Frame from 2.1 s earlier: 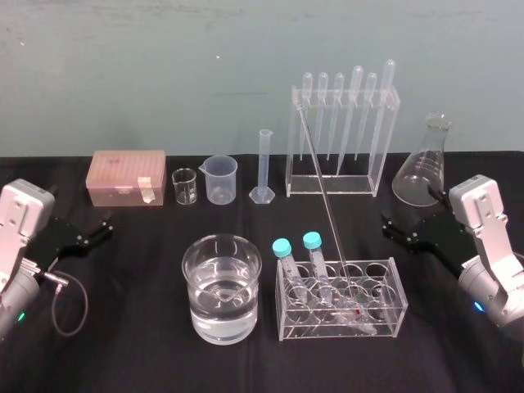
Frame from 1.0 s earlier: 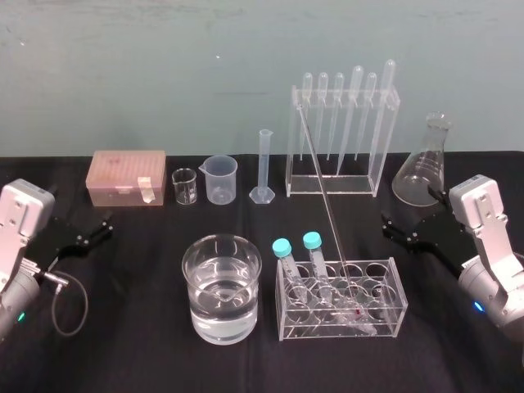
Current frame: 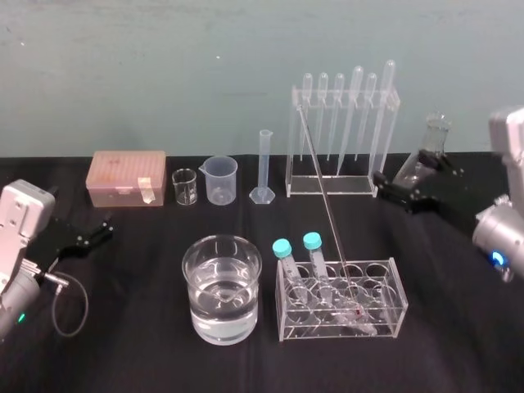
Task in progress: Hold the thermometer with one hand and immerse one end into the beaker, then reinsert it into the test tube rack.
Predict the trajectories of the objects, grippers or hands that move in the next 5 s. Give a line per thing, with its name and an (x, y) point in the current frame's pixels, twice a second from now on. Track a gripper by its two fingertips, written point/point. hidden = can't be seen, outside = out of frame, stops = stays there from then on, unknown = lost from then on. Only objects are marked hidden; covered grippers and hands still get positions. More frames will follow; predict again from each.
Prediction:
glass thermometer: (329, 210) (329, 210) (329, 210) (329, 210) (329, 210) (328, 210) (327, 206) (336, 181) (353, 117) (307, 79) (208, 122)
robot's right gripper: (369, 173)/(411, 154) (309, 159)/(344, 139) (281, 157)/(317, 139) (272, 163)/(309, 143) (275, 161)/(306, 144) (284, 156)/(298, 148) (292, 154)/(295, 152) (303, 120)/(306, 119) (355, 60)/(358, 58) outside (171, 43)/(173, 41)

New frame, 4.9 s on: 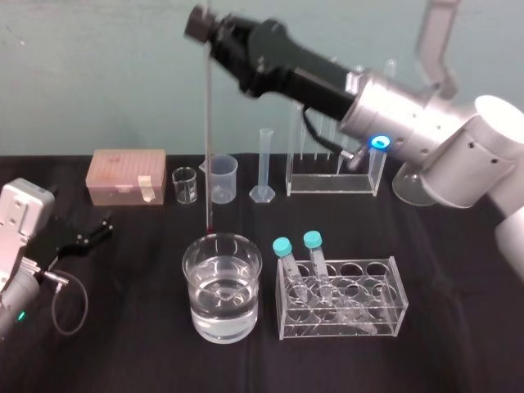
glass thermometer: (209, 110) (205, 174) (214, 218) (215, 223) stops
robot's right gripper: (178, 21)/(180, 18) (173, 121)/(174, 118) (179, 166)/(181, 163) (181, 173)/(182, 170) (182, 173)/(183, 170) (182, 171)/(184, 168) (183, 171)/(184, 168) stops

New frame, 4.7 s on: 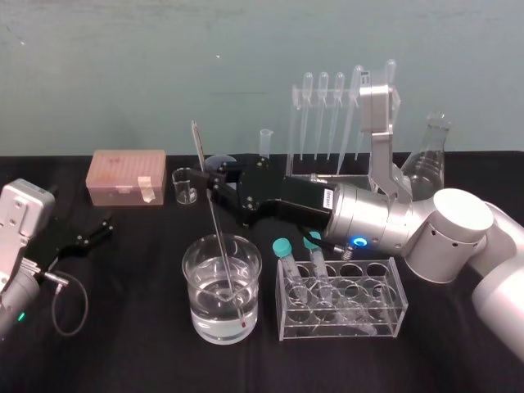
glass thermometer: (218, 223) (218, 224) (218, 224) (218, 224) (218, 224) (218, 224) (217, 204) (215, 170) (296, 39) (360, 100) (364, 151)
robot's right gripper: (183, 175)/(185, 172) (183, 175)/(185, 172) (182, 175)/(183, 171) (183, 176)/(184, 173) (183, 177)/(185, 174) (183, 177)/(185, 174) (183, 175)/(185, 172) (183, 122)/(185, 119) outside (356, 33)/(359, 31) (349, 96)/(352, 94)

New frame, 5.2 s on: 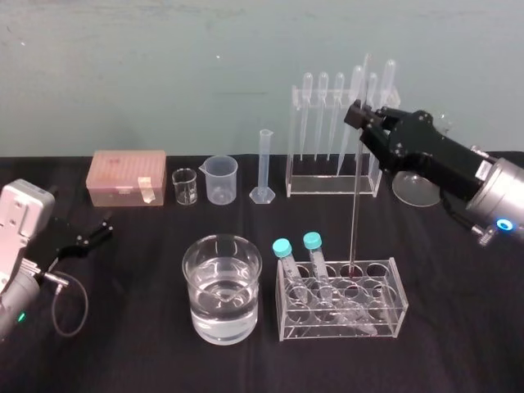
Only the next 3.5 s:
glass thermometer: (359, 165) (352, 195) (345, 213) (338, 212) (331, 211) (327, 210) stops
robot's right gripper: (341, 108)/(344, 106) (330, 137)/(332, 135) (323, 157)/(326, 155) (321, 158)/(326, 154) (311, 164)/(329, 146) (306, 170)/(336, 141) (381, 159)/(426, 141) (384, 191)/(428, 172)

